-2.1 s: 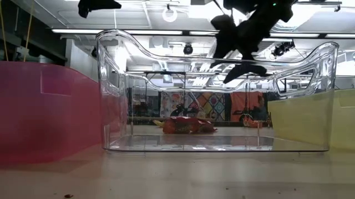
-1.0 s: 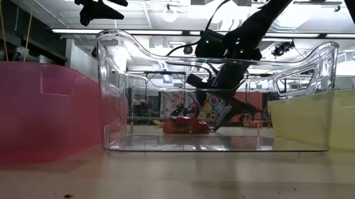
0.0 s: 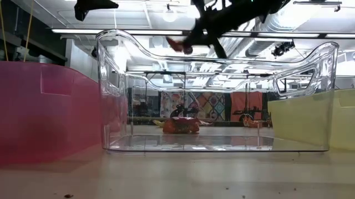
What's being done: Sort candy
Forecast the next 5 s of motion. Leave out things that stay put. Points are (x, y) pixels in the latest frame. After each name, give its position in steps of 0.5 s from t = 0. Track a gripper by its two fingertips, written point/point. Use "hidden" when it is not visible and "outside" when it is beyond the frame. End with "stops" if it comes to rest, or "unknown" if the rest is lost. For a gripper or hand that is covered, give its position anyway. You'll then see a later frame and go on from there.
red candy packet 1: (179, 45) (131, 30) (83, 10) (83, 17) (82, 28) (80, 24) (78, 21) (75, 18) hidden hidden hidden
robot's left gripper: (118, 5)/outside (118, 6)/outside (118, 7)/outside (118, 7)/outside (118, 7)/outside (118, 8)/outside (118, 5)/outside (101, 24)/(99, 4) (55, 53)/(48, 30) (77, 13)/outside outside
robot's right gripper: (178, 45)/(178, 46) (130, 29)/(130, 29) (86, 9)/(86, 9) (83, 12)/(90, 27) (74, 3)/(88, 34) (80, 12)/(92, 44) outside/(81, 21) outside/(81, 22) outside/(82, 21) outside/(93, 14) outside/(152, 12)

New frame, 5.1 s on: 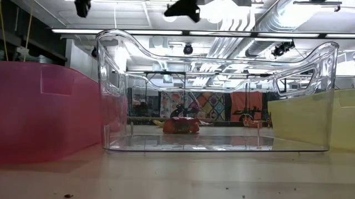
robot's left gripper: outside (130, 10)/outside (133, 31)/(137, 20) (135, 28)/(138, 15) (134, 32)/(135, 20) (132, 37)/(134, 26) (132, 30)/(134, 16) (130, 21)/(132, 10) (131, 16)/(132, 1) (133, 0)/outside outside
robot's right gripper: outside/(165, 15) (214, 28)/(216, 44) (238, 48)/(249, 56) (264, 98)/(280, 97) (270, 117)/(285, 113) (276, 125)/(284, 122) (275, 114)/(275, 114) (225, 59)/(225, 59) (165, 40)/(165, 40) outside outside

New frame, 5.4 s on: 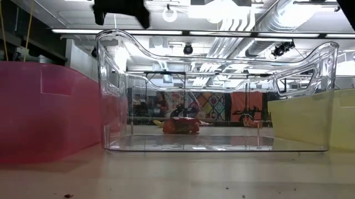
red candy packet 3: hidden hidden hidden hidden hidden hidden (119, 52) (86, 25) (57, 31) hidden hidden
robot's left gripper: outside (133, 3)/outside (110, 54)/(119, 51) (93, 105)/(104, 106) (92, 116)/(102, 117) (103, 99)/(103, 99) (118, 45)/(118, 45) (70, 17)/(70, 17) (49, 48)/(49, 48) (47, 44)/(43, 37) (85, 15)/(87, 5)
robot's right gripper: outside/(93, 9) (179, 27)/(182, 38) (219, 40)/(226, 56) (216, 34)/(225, 53) (215, 34)/(224, 52) (214, 34)/(224, 52) (214, 35)/(223, 52) (216, 32)/(224, 50) (215, 32)/(224, 51) (215, 29)/(224, 49) (195, 42)/(203, 57)

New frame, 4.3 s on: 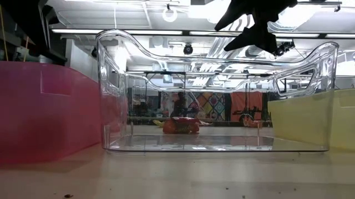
robot's left gripper: (48, 51)/(46, 49) (76, 22)/(75, 10) (87, 15)/(90, 5) (96, 29)/(98, 17) (98, 27)/(100, 15) (100, 24)/(103, 11) (100, 24)/(103, 11) (101, 22)/(103, 9) (100, 22)/(103, 9) (101, 22)/(103, 9) (107, 14)/(110, 3)
robot's right gripper: (216, 31)/(224, 50) (200, 31)/(208, 49) (242, 28)/(244, 48) outside outside outside outside outside outside outside outside

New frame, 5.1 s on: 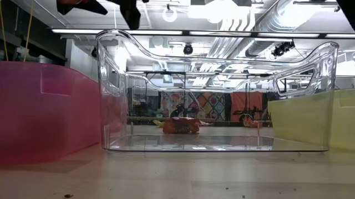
red candy packet with white lettering: (184, 123) (184, 123) (184, 123) (184, 123) (184, 123) (184, 123) (181, 121) (169, 70) (126, 31) (71, 37) hidden
robot's left gripper: (107, 13)/(111, 1) (105, 7)/outside (104, 4)/outside (107, 9)/outside (108, 12)/(113, 2) stops
robot's right gripper: outside outside/(85, 15) (121, 10)/(126, 29) (212, 39)/(211, 51) (204, 61)/(215, 77) (198, 118)/(214, 130) (186, 118)/(195, 125) (178, 57)/(178, 57) (143, 9)/(143, 9) (77, 23)/(77, 23) (79, 4)/(89, 29)

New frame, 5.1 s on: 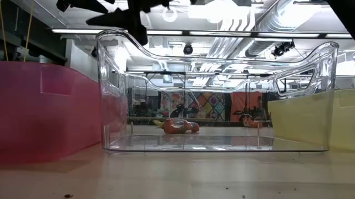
robot's left gripper: (108, 11)/(114, 3) (108, 12)/(112, 1) (132, 31)/(139, 21) (135, 54)/(144, 49) (96, 97)/(105, 98) (89, 115)/(98, 117) (90, 118)/(97, 120) (99, 110)/(99, 110) (101, 95)/(101, 95) (95, 109)/(101, 110) (94, 118)/(104, 119)
robot's right gripper: outside/(87, 22) (165, 29)/(169, 42) (211, 41)/(210, 46) (241, 60)/(243, 68) (236, 62)/(240, 72) (226, 57)/(232, 67) stops

